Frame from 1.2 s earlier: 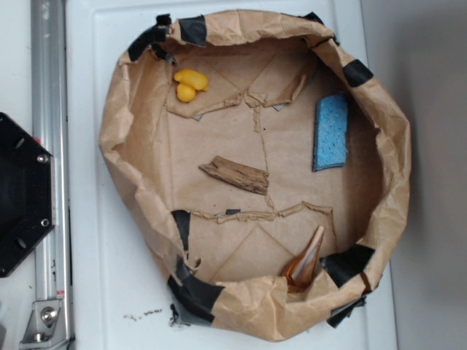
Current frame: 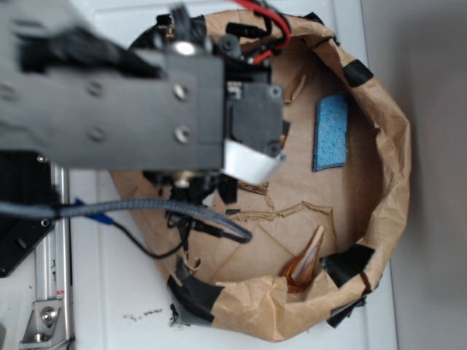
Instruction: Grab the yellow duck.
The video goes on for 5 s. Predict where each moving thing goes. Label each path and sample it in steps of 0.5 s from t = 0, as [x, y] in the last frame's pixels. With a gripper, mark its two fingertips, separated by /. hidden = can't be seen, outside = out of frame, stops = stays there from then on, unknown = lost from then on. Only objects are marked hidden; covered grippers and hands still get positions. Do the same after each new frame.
black robot gripper: [208, 193]/[230, 69] [195, 162]/[218, 66] [184, 140]/[206, 55] [179, 140]/[200, 52] [174, 142]/[193, 55] [177, 155]/[197, 67] [175, 159]/[194, 71] [175, 149]/[194, 64] [179, 135]/[198, 55] [178, 120]/[193, 58] [177, 102]/[186, 65]

